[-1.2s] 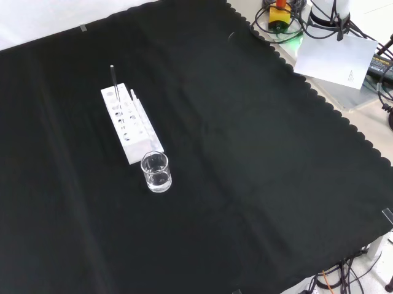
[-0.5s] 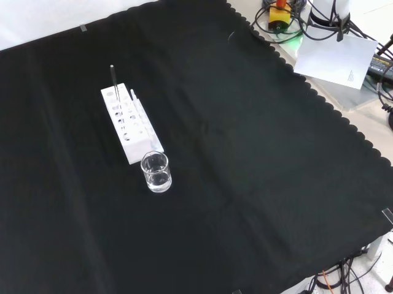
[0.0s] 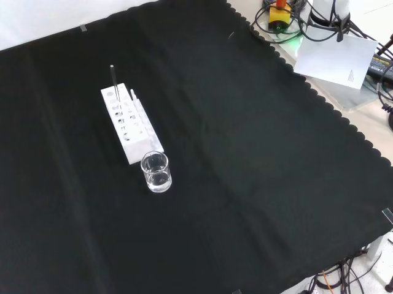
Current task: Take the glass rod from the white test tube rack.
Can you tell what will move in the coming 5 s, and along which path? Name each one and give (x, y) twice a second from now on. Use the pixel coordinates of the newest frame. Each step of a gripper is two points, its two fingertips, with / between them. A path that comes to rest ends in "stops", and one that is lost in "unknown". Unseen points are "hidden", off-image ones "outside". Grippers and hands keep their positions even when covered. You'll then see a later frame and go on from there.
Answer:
white and black robot gripper: outside outside outside (69, 16)/(116, 30) (74, 26)/(119, 38) (82, 43)/(125, 50) (90, 61)/(130, 63) (96, 67)/(126, 68) (103, 73)/(122, 73) (108, 77)/(119, 76) (108, 75)/(118, 73)

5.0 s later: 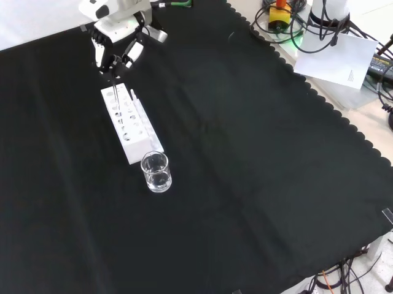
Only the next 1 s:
glass rod: (116, 95) (114, 83) (121, 70)
white and black robot gripper: (108, 75)/(118, 73) (107, 61)/(117, 61) (115, 42)/(125, 41)

